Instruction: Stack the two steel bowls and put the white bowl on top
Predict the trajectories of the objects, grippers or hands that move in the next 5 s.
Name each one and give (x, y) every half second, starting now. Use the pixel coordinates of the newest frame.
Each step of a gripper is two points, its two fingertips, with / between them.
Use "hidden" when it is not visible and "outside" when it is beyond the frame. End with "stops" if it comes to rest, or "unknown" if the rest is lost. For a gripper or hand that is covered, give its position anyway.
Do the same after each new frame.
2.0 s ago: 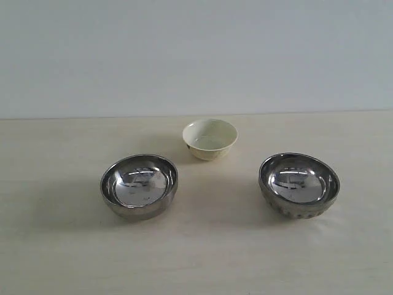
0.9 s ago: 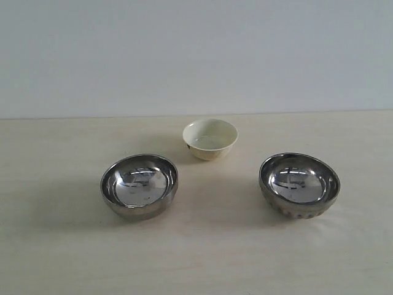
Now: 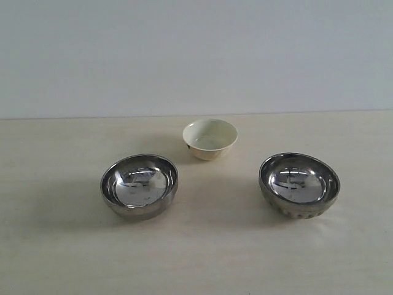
smooth steel bowl: (139, 187) (139, 187) (139, 187) (139, 187) (139, 187) (141, 183) (142, 178) (189, 195) (200, 217) (205, 213) (207, 215)
robot's right gripper: outside (213, 101)/(276, 99) (159, 150)/(214, 148) (143, 187)/(194, 189) (137, 190)/(186, 192) (162, 194)/(164, 194) (167, 175)/(169, 175) (223, 189)/(226, 189) (225, 210)/(228, 209) (234, 206)/(236, 206) (220, 205)/(247, 204)

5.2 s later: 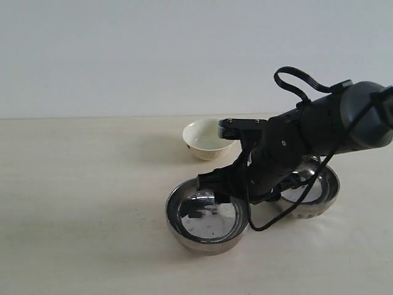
dimpled steel bowl: (299, 185) (299, 185) (299, 185) (301, 183) (301, 159) (247, 159) (225, 182) (215, 195) (211, 200) stops
robot's right gripper: (215, 200)/(247, 199) (275, 156)/(303, 158) (323, 188)/(363, 190) (329, 192)/(332, 192) (338, 155)/(339, 156) (277, 158)/(278, 158) (252, 189)/(252, 189) (249, 191)/(250, 191) (238, 195)/(238, 195) (243, 195)/(243, 195) (241, 198)/(242, 198)

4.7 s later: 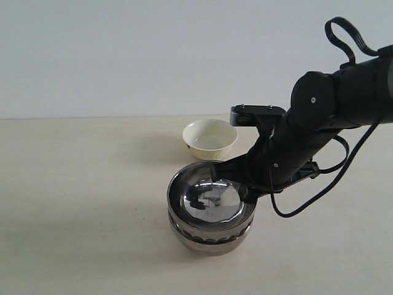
smooth steel bowl: (211, 216) (210, 215) (216, 212) (220, 210) stops
dimpled steel bowl: (212, 202) (209, 200) (215, 200) (219, 201) (218, 200) (221, 199) (221, 199) (221, 200) stops
robot's right gripper: (242, 195)/(243, 195) (238, 194)/(239, 194) (222, 193)/(249, 192) (216, 154)/(247, 154) (242, 167)/(242, 167) (243, 177)/(243, 177) (236, 155)/(236, 155) (220, 162)/(221, 162) (216, 128)/(216, 128) (222, 110)/(263, 122) (211, 135)/(238, 144)

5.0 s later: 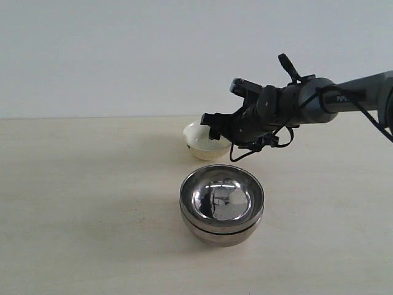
white ceramic bowl: (210, 140) (202, 143) (198, 101) (231, 154) (231, 185) (223, 193) (225, 195) (226, 197) (224, 198) stops
robot's right gripper: (211, 135)/(238, 144) (224, 140)/(225, 140) (224, 91)/(225, 92) (266, 143)/(266, 143) (252, 168)/(252, 168) (249, 174)/(250, 174) (237, 169)/(260, 168) (251, 154)/(251, 154) (256, 178)/(257, 178) (256, 178)/(256, 178) (254, 187)/(255, 187)

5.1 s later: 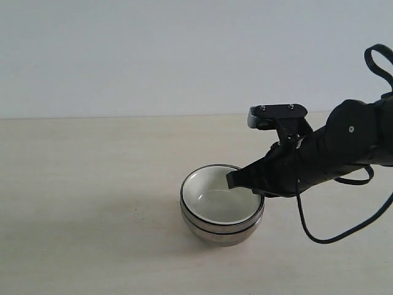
robot's right gripper: (254, 187)/(255, 187) (248, 162)/(248, 162) (200, 167)/(200, 167) (193, 167)/(193, 167) (189, 174)/(189, 174) (184, 177)/(184, 177) (202, 172)/(202, 172) (232, 205)/(232, 205) (231, 206)/(231, 206) (232, 167)/(232, 167) (269, 88)/(270, 88)

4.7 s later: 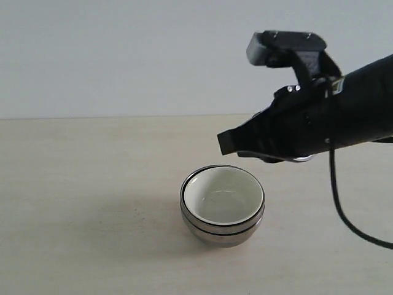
robot's right gripper: (238, 145)/(238, 145) (305, 47)/(305, 47) outside outside outside outside outside outside outside outside outside

